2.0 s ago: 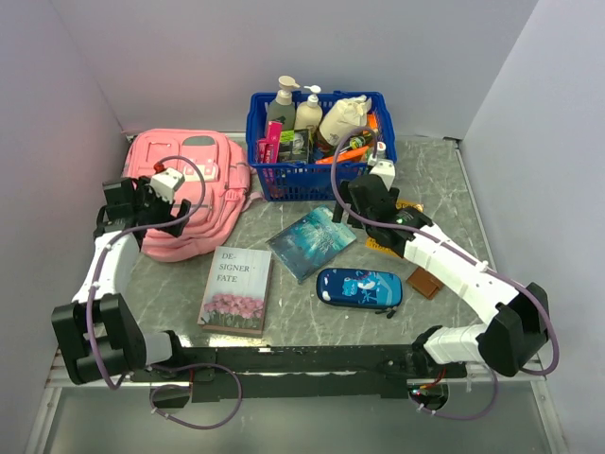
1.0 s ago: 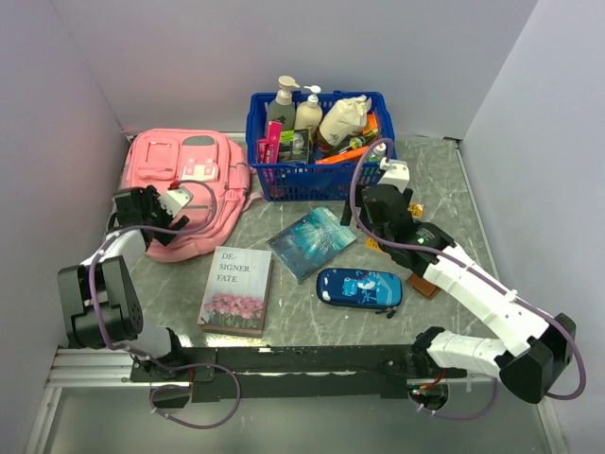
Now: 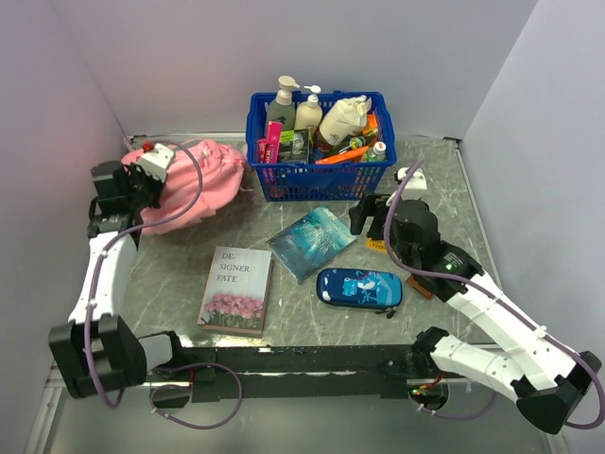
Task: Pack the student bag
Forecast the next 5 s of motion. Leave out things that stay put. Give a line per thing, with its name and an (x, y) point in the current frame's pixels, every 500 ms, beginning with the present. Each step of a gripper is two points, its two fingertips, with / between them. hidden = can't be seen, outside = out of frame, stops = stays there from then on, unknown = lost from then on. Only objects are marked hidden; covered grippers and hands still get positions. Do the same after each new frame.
pink backpack: (185, 184) (186, 211) (203, 257) (203, 266) (203, 266) (203, 266) (209, 265) (217, 263) (226, 263) (234, 267) (236, 268)
Designer Fate book with pink flowers: (235, 290) (235, 290) (235, 290) (237, 295) (237, 295) (237, 295) (238, 295) (240, 295) (244, 296) (252, 301) (253, 302)
robot's left gripper: (161, 180)/(161, 180) (172, 189)/(172, 189) (209, 272)/(209, 272) (207, 283)/(207, 283) (208, 285)/(208, 285) (208, 284)/(208, 284) (208, 284)/(208, 284) (212, 280)/(212, 280) (210, 260)/(222, 288) (181, 225)/(194, 249) (217, 229)/(224, 257)
robot's right gripper: (351, 210)/(381, 211) (347, 216)/(375, 214) (320, 237)/(342, 225) (275, 268)/(292, 246) (249, 270)/(260, 246) (248, 272)/(256, 254) (249, 263)/(251, 258) (259, 261)/(259, 261) (266, 274)/(266, 274) (282, 268)/(282, 268) (286, 269)/(286, 269)

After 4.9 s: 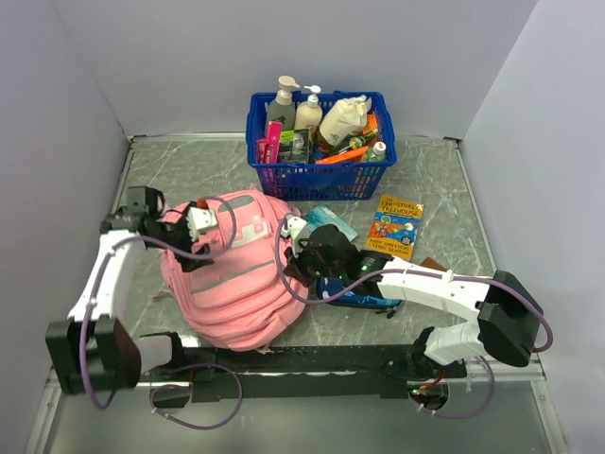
robot's left gripper: (207, 233)/(214, 261) (240, 225)/(247, 247) (251, 240)/(258, 251) (265, 246)/(265, 246) (268, 245)/(268, 245) (267, 244)/(267, 244) (257, 237)/(257, 237) (253, 224)/(259, 230) (257, 269)/(261, 288) (263, 274)/(267, 297) (262, 280)/(263, 283)
robot's right gripper: (286, 269)/(286, 269) (286, 270)/(286, 270) (288, 277)/(288, 277) (286, 291)/(286, 291) (251, 307)/(251, 307) (229, 318)/(238, 299) (364, 220)/(397, 229) (413, 257)/(440, 276) (416, 267)/(441, 284) (417, 263)/(442, 280) (422, 266)/(433, 273)

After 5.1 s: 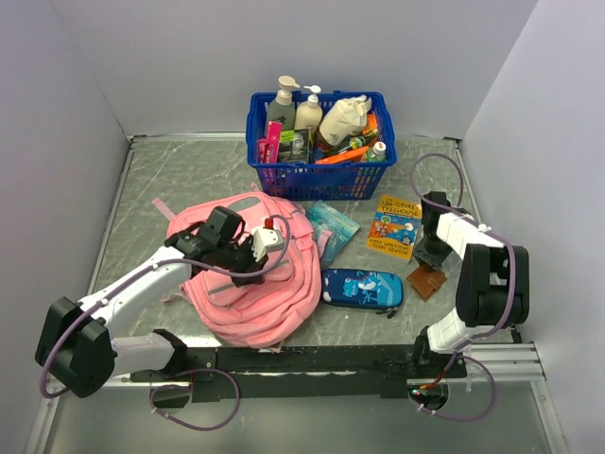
brown leather wallet: (426, 281) (408, 265) (351, 246) (287, 239) (282, 263) (276, 264) (272, 263) hidden hidden hidden hidden
robot's left gripper: (262, 278)/(263, 280) (261, 260)/(263, 262) (262, 256)/(263, 258) (262, 245)/(264, 247) (262, 235)/(264, 237) (264, 244)/(266, 245) (266, 245)/(267, 246) (269, 236)/(276, 243) (254, 230)/(261, 249) (203, 239)/(209, 255) (204, 239)/(211, 258)
robot's right gripper: (424, 267)/(430, 271) (418, 254)/(418, 254) (358, 236)/(358, 236) (295, 224)/(295, 224) (289, 251)/(289, 251) (291, 257)/(291, 257) (277, 239)/(283, 247) (282, 252)/(295, 253) (270, 292)/(287, 279) (249, 323)/(261, 306) (242, 318)/(250, 308)

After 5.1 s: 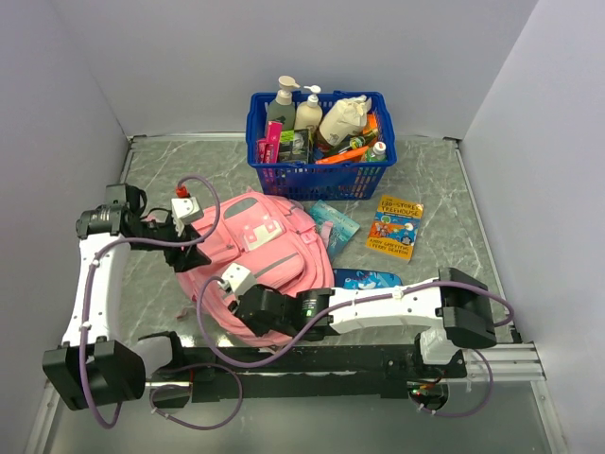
pink backpack: (255, 268) (256, 268) (257, 268) (258, 268) (258, 268) (260, 267) (261, 266) (258, 266) (257, 266) (254, 269) (247, 279)
robot's left gripper: (204, 241)/(211, 260) (232, 258)/(233, 284) (242, 279)/(240, 304) (253, 290)/(250, 306) (252, 305)/(252, 305) (247, 304)/(247, 304) (257, 270)/(259, 287) (272, 275)/(279, 291) (283, 282)/(284, 284) (261, 286)/(261, 286) (248, 303)/(248, 303)
robot's right gripper: (244, 318)/(250, 309) (254, 312)/(254, 312) (266, 305)/(266, 305) (268, 304)/(268, 304) (278, 298)/(278, 298) (304, 277)/(304, 277) (305, 275)/(305, 275) (305, 274)/(305, 274) (303, 279)/(303, 279) (307, 265)/(307, 265) (296, 254)/(311, 246)

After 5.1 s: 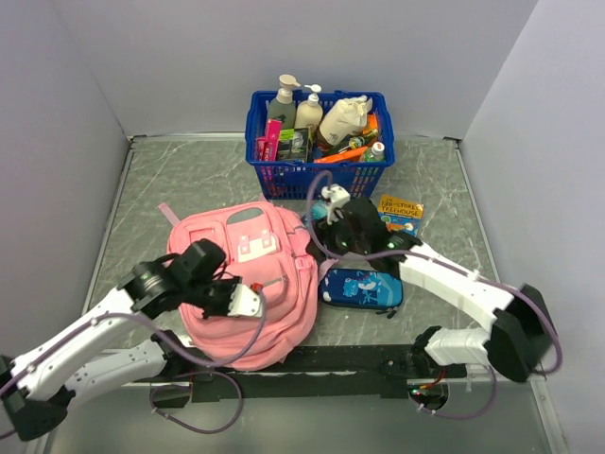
robot's left gripper: (242, 308)/(242, 308) (232, 307)/(232, 307) (224, 305)/(224, 305) (221, 294)/(221, 294) (221, 297)/(221, 297) stops
robot's right gripper: (306, 250)/(322, 241) (310, 264)/(321, 254) (298, 271)/(307, 256) (284, 281)/(291, 264) (296, 248)/(308, 232) (277, 261)/(288, 245) (271, 259)/(280, 244) (290, 253)/(302, 237) (292, 260)/(298, 243) (285, 264)/(291, 245) (284, 261)/(284, 261)

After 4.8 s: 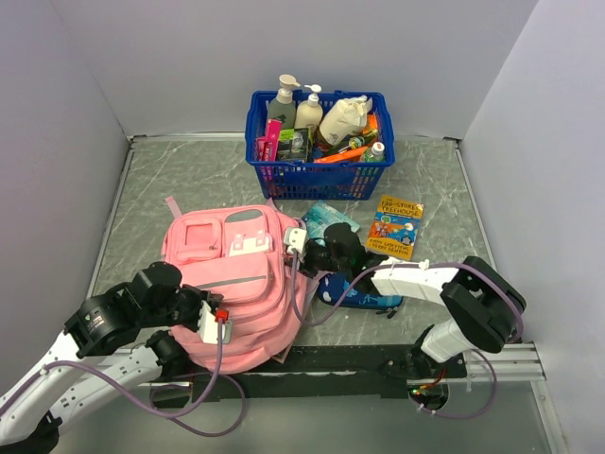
pink backpack: (236, 285) (246, 282) (258, 279) (264, 277) (260, 276) (258, 275) (260, 273) (263, 270) (266, 266) (227, 270) (205, 279)
robot's left gripper: (222, 300)/(222, 300) (227, 300)/(227, 300) (230, 296)/(230, 296) (231, 294)/(231, 294) (231, 293)/(231, 293) (232, 293)/(232, 293) (232, 293)/(232, 293) (235, 290)/(235, 290) (237, 282)/(237, 282) (208, 251)/(208, 251) (199, 273)/(199, 273)
robot's right gripper: (283, 263)/(285, 254) (293, 260)/(293, 260) (306, 282)/(306, 282) (306, 288)/(314, 273) (307, 286)/(314, 274) (307, 281)/(310, 276) (308, 277)/(308, 277) (312, 282)/(312, 282) (299, 296)/(299, 296) (263, 283)/(263, 283) (252, 247)/(252, 247)

